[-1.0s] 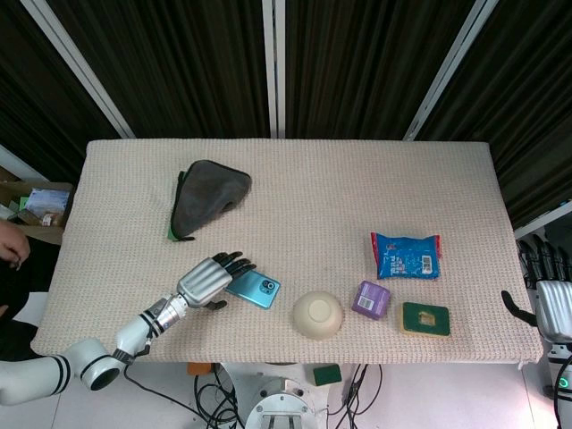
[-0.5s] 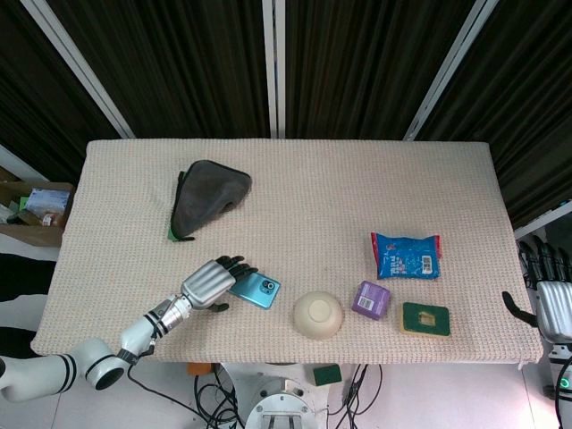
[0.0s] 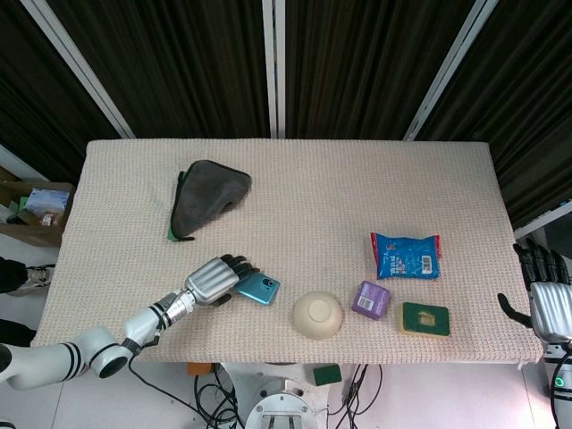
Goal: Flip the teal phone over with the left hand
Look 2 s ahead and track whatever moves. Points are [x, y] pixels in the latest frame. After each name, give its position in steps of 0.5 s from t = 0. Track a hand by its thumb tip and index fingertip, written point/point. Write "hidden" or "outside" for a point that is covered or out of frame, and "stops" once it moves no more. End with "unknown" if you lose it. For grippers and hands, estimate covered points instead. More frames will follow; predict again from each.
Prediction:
teal phone: [248, 283] [254, 273] [256, 264] [250, 264] [248, 264]
left robot hand: [231, 296]/[259, 270] [237, 281]/[253, 265] [240, 271]/[256, 251] [236, 236]/[251, 196] [146, 282]/[149, 228]

